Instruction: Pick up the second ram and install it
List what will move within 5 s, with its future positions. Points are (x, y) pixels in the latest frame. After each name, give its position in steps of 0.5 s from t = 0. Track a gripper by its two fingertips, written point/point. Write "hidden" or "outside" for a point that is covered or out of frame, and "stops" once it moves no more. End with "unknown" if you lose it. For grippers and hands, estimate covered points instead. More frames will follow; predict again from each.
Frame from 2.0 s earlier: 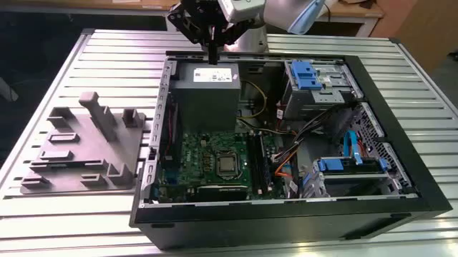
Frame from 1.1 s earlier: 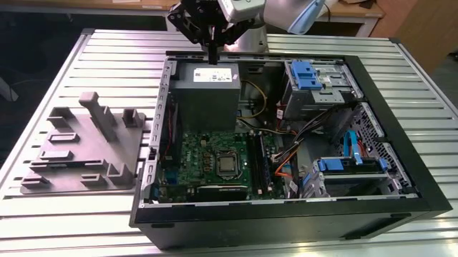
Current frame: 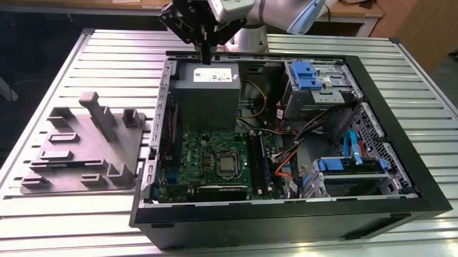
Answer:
gripper: (208, 68)/(208, 68) (201, 68)/(201, 68) (193, 68)/(193, 68) (185, 68)/(185, 68) (177, 69)/(177, 69) (171, 69)/(171, 69) (164, 69)/(164, 69) (156, 69)/(156, 69) (150, 70)/(150, 70) (144, 70)/(144, 70) (139, 70)/(139, 70)

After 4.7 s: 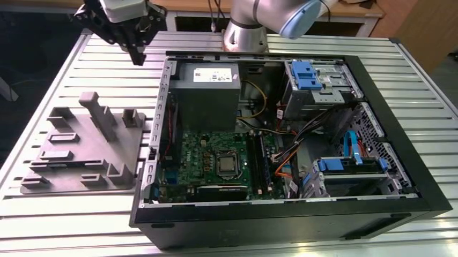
gripper: (142, 70)/(142, 70) (136, 70)/(136, 70) (129, 70)/(129, 70) (122, 71)/(122, 71) (117, 72)/(117, 72) (111, 72)/(111, 72) (106, 73)/(106, 73) (102, 74)/(101, 74) (98, 76)/(98, 76) (92, 77)/(92, 77) (85, 78)/(85, 78)

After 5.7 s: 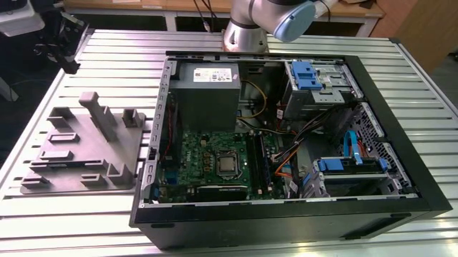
gripper: (77, 79)/(77, 79) (72, 82)/(72, 82) (69, 84)/(69, 84) (66, 86)/(66, 86) (63, 89)/(63, 89) (61, 92)/(61, 92) (58, 95)/(58, 95) (57, 99)/(57, 99) (57, 104)/(56, 104) (56, 110)/(56, 110) (56, 115)/(56, 115)

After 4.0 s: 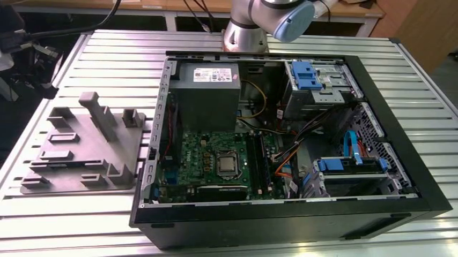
gripper: (57, 104)/(56, 104) (56, 110)/(56, 110) (56, 115)/(56, 115) (56, 121)/(56, 121) (56, 127)/(56, 127) (57, 131)/(56, 131) (57, 135)/(57, 135) stops

